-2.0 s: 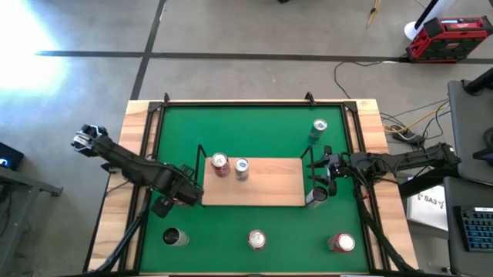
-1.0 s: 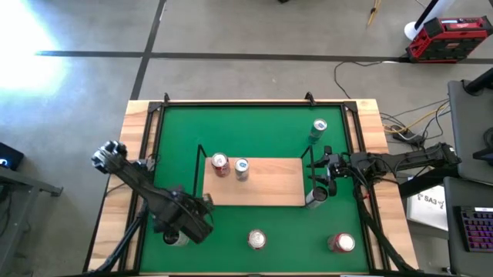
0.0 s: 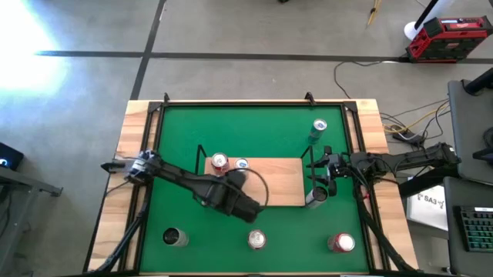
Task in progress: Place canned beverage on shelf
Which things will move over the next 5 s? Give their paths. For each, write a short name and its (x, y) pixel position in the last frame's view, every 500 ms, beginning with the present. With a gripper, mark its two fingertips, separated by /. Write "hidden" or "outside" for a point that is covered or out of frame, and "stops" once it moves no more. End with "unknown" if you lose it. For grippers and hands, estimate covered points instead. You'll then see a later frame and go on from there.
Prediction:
robot's left gripper: (228, 192)/(242, 200) (231, 184)/(244, 192) (236, 183)/(250, 191) (237, 183)/(251, 191) (232, 181)/(252, 188) (231, 184)/(253, 187) (231, 186)/(252, 187) (234, 188)/(250, 189) (240, 193)/(257, 195) (252, 186)/(268, 190) (254, 177)/(270, 181)

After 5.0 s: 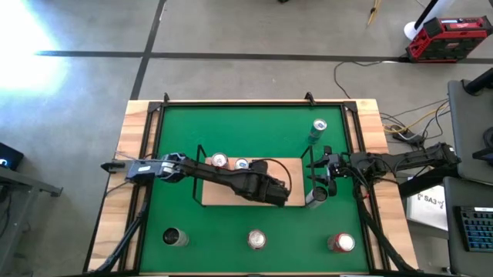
robot's left gripper: (254, 177)/(270, 181) (255, 176)/(272, 180) (255, 175)/(273, 179) (252, 184)/(272, 189) (250, 191)/(271, 194) (253, 184)/(274, 185) (254, 181)/(271, 183) (258, 184)/(274, 185) (260, 177)/(277, 178) (258, 172)/(274, 172) (257, 172)/(274, 172)

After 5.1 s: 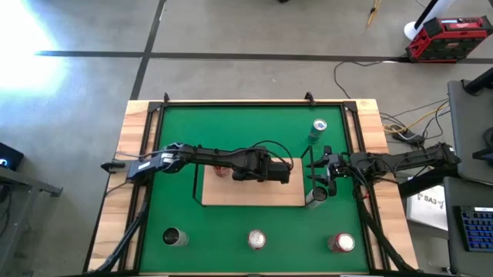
robot's left gripper: (257, 172)/(273, 172) (255, 171)/(272, 170) (255, 174)/(272, 172) (254, 172)/(272, 171) (252, 176)/(273, 175) (257, 175)/(278, 176) (258, 171)/(279, 173) (257, 174)/(278, 176) (240, 173)/(262, 175) (239, 165)/(260, 168) (224, 157)/(244, 158)

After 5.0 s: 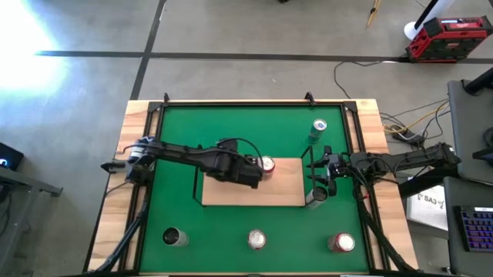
robot's left gripper: (224, 157)/(244, 159) (228, 154)/(248, 156) (230, 155)/(249, 158) (232, 157)/(249, 160) (235, 160)/(247, 162) (237, 164)/(249, 166) (237, 164)/(251, 166) (231, 160)/(250, 165) (226, 187)/(246, 194) (210, 223)/(230, 231) (197, 245)/(217, 251)

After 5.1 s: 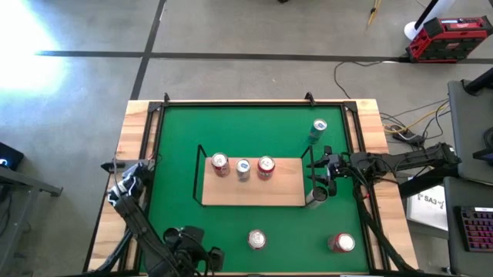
red soda can: (257, 239) (257, 239) (257, 239) (258, 240) (258, 240) (258, 240) (257, 236) (250, 231) (237, 213) (225, 198) (217, 191)
robot's left gripper: (198, 243)/(219, 249) (226, 236)/(245, 245) (246, 231)/(262, 246) (253, 234)/(269, 250) (251, 231)/(266, 247) (251, 232)/(267, 247) (251, 229)/(265, 241) (243, 224)/(257, 234) (233, 211)/(249, 218) (215, 192)/(231, 196) (211, 188)/(227, 190)

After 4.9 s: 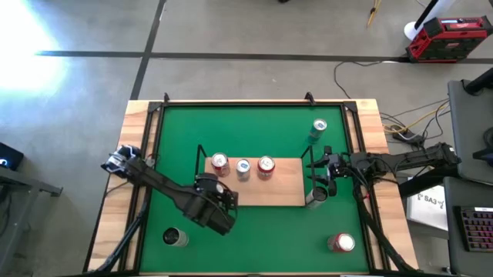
robot's left gripper: (211, 188)/(227, 191) (212, 188)/(228, 187) (211, 185)/(227, 183) (212, 184)/(227, 183) (210, 184)/(230, 183) (209, 193)/(231, 194) (201, 191)/(220, 202) (170, 173)/(187, 178) (175, 157)/(188, 166) (160, 196)/(178, 194) (160, 225)/(182, 217)

